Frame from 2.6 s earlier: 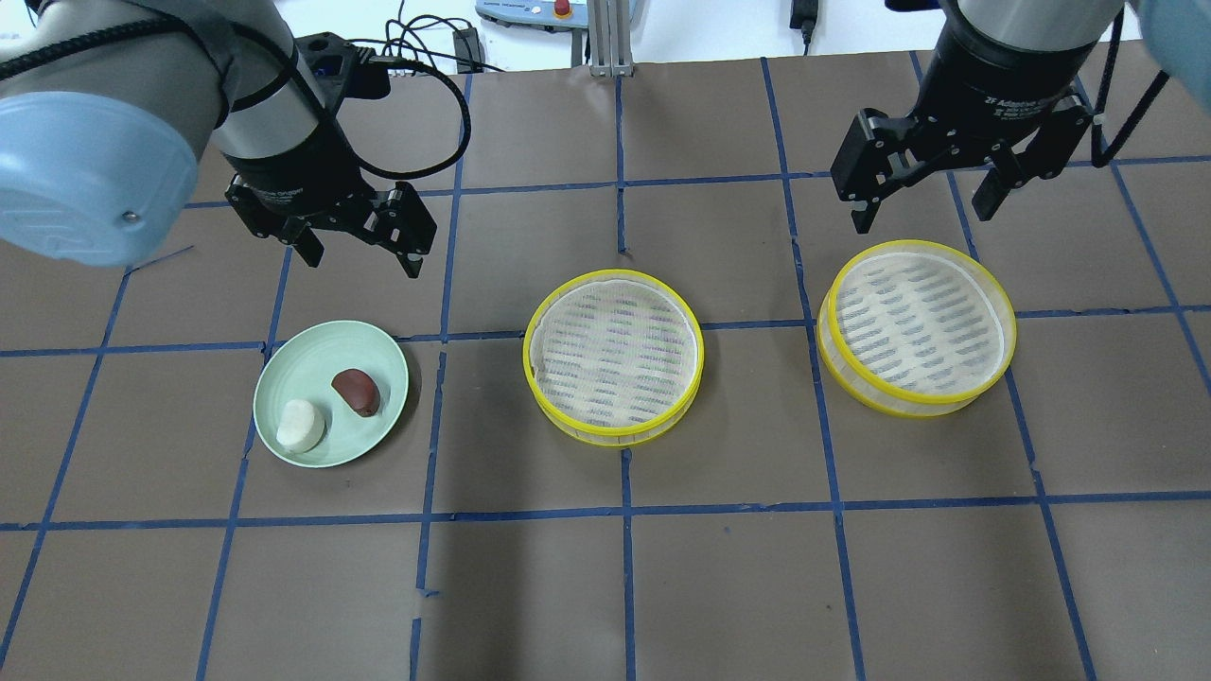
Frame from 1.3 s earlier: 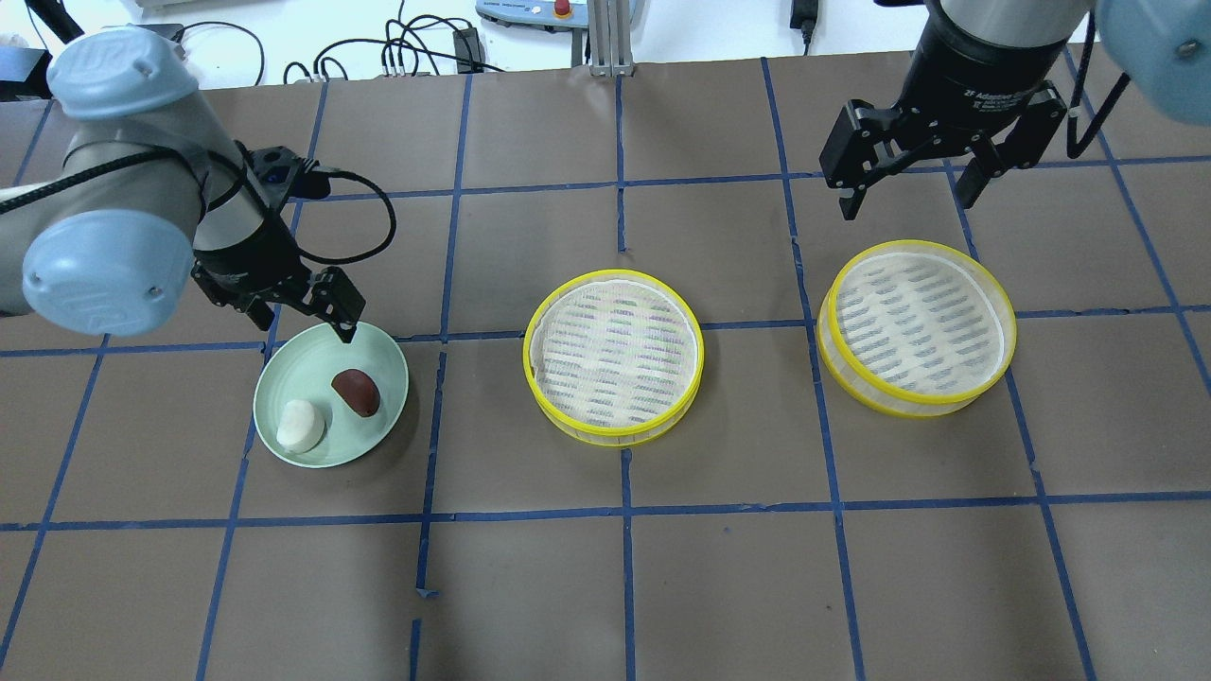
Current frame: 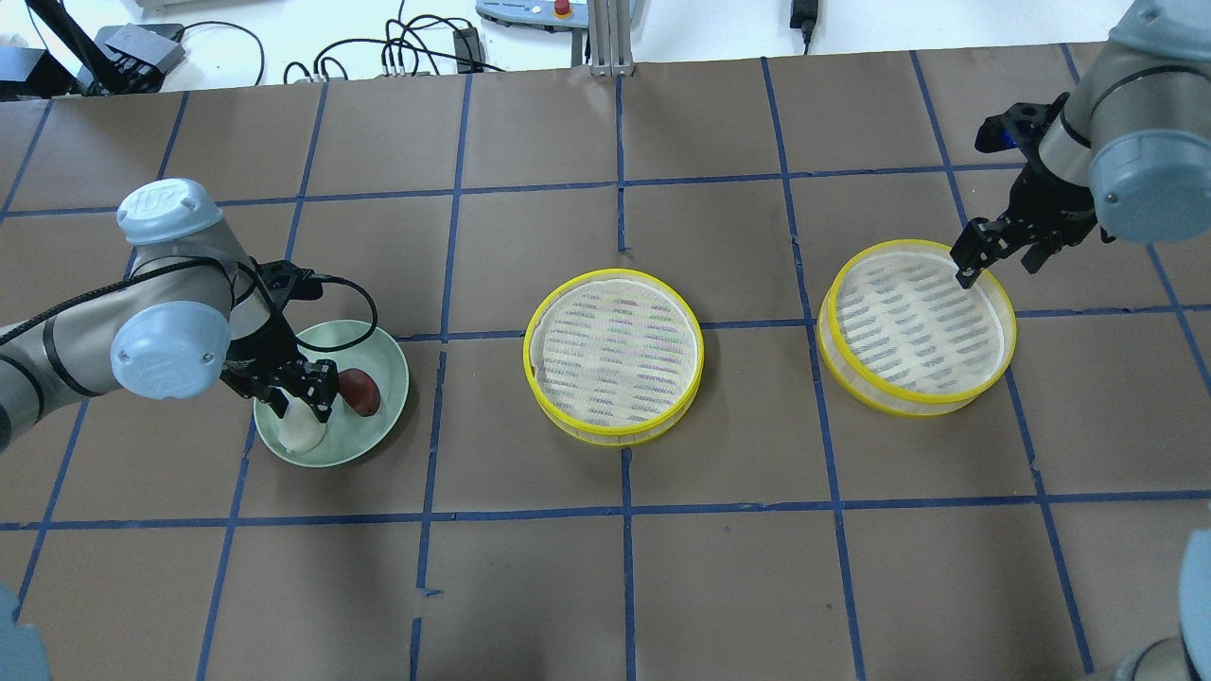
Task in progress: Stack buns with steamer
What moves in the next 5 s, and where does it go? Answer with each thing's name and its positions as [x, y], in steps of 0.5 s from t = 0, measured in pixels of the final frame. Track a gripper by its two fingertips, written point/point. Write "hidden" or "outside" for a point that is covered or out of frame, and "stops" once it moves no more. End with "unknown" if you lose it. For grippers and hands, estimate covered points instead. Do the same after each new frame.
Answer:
white bun: [299, 426] [302, 405] [395, 378] [551, 339] [558, 342] [540, 336] [558, 330] [554, 338] [552, 339] hidden hidden
yellow-rimmed steamer tray: [918, 327] [918, 327] [921, 336] [936, 313] [909, 270] [800, 268] [772, 272] [716, 277] [661, 295] [615, 321] [615, 327]
robot's left gripper: [293, 417]/[329, 419] [304, 406]/[309, 406] [401, 362]/[405, 361] [571, 321]/[576, 319] [560, 330]/[607, 318] [533, 328]/[603, 315] [549, 325]/[620, 308] [450, 304]/[518, 298] [365, 354]/[430, 353] [342, 397]/[395, 398] [359, 392]/[369, 392]
robot's right gripper: [964, 281]/[1029, 266] [975, 308]/[1031, 297] [1001, 311]/[1008, 310] [1029, 277]/[1035, 276] [1010, 244]/[1017, 242] [891, 242]/[898, 241] [861, 247]/[867, 246] [819, 255]/[826, 255] [737, 286]/[743, 285] [701, 310]/[708, 309] [710, 312]/[717, 311]

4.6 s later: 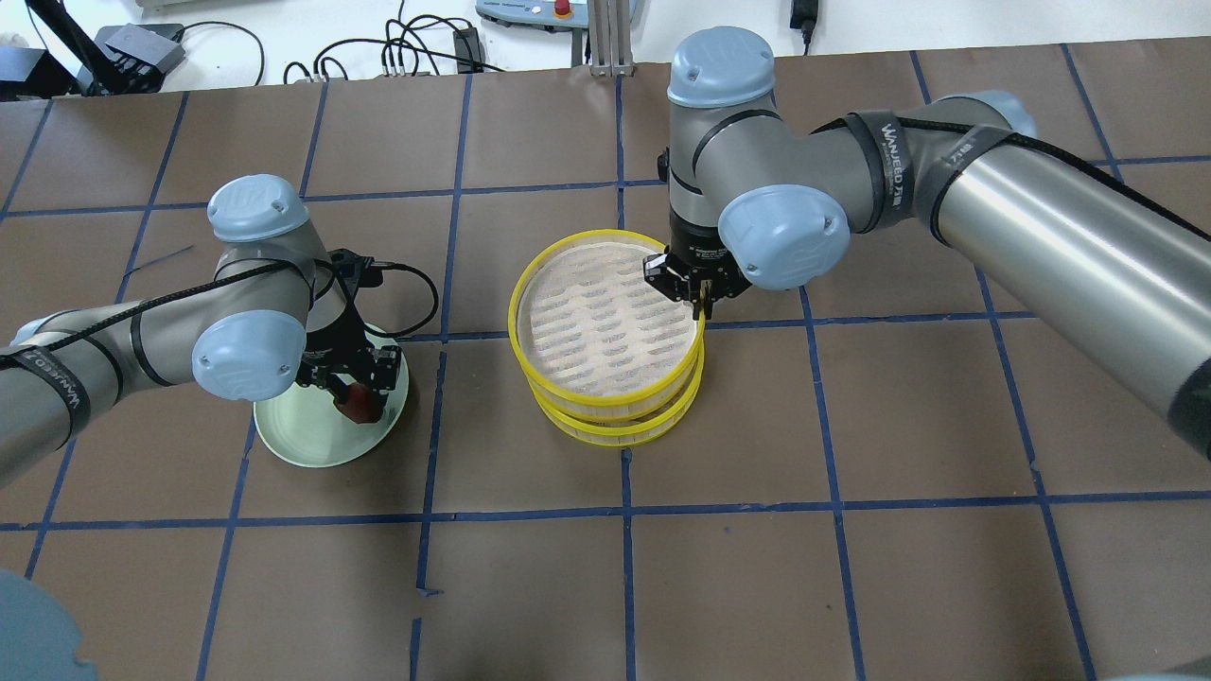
brown bun: [358, 399] [354, 387] [349, 352] [348, 315] [447, 300] [546, 284] [582, 283] stops
robot's left gripper: [347, 399]/[390, 400] [356, 386]/[366, 387] [324, 348]/[334, 348] [377, 301]/[387, 300] [464, 281]/[473, 278] [569, 272]/[578, 268] [587, 285]/[624, 267] [566, 282]/[634, 248] [455, 254]/[528, 241] [271, 237]/[359, 246] [216, 269]/[315, 283]
robot's right gripper: [701, 312]/[707, 311] [711, 312]/[717, 312] [707, 319]/[714, 318] [705, 330]/[718, 329] [688, 308]/[752, 303] [778, 224]/[863, 224] [837, 218]/[941, 220] [834, 227]/[940, 228] stops

